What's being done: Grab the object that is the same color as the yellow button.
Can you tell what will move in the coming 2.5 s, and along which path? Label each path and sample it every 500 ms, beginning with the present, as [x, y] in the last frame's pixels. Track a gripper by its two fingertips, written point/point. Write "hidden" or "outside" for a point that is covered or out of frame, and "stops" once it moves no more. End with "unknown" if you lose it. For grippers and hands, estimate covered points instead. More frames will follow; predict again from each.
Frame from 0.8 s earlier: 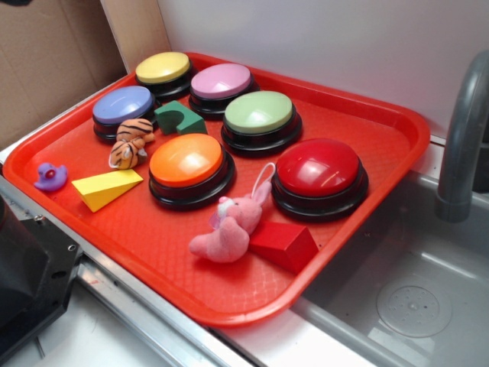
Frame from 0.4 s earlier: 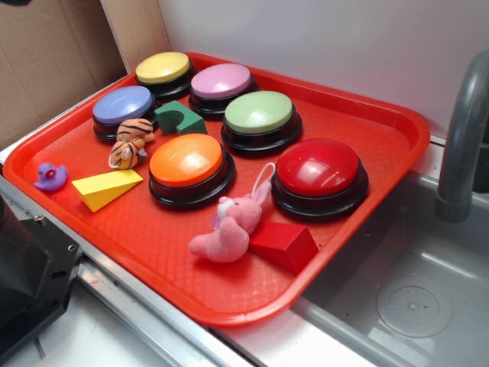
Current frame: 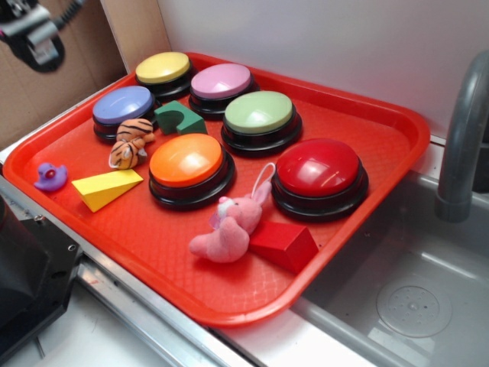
yellow wedge block: [104, 188] [104, 188] [104, 188] [104, 189] [107, 167] [110, 144]
robot's right gripper: [28, 43]/[58, 63] [70, 112]/[95, 136] [90, 162]/[115, 188] [99, 185]/[122, 212] [97, 186]/[118, 205] [111, 137]/[135, 156]

